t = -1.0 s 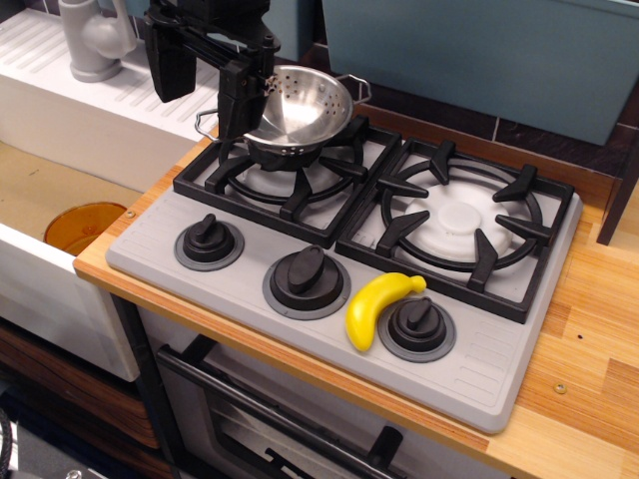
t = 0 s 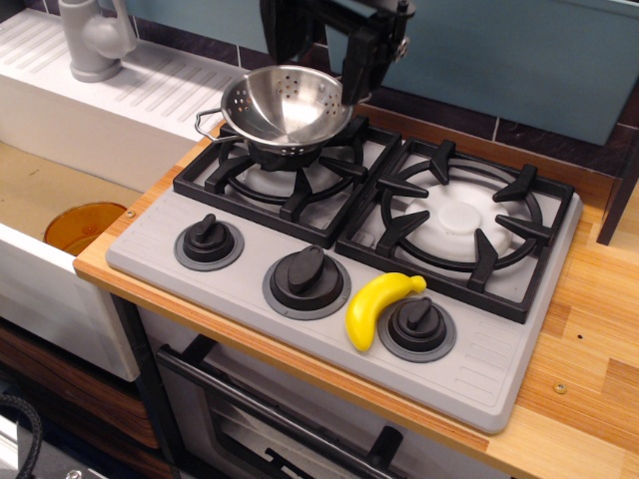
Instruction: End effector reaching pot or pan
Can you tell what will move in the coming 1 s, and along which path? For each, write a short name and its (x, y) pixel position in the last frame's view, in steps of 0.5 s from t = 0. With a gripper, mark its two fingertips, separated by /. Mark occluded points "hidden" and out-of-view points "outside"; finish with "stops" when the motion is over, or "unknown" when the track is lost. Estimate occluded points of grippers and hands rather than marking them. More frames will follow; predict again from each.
black robot gripper: (285, 62)/(350, 104) (293, 80)/(357, 121) (303, 127)/(363, 164)

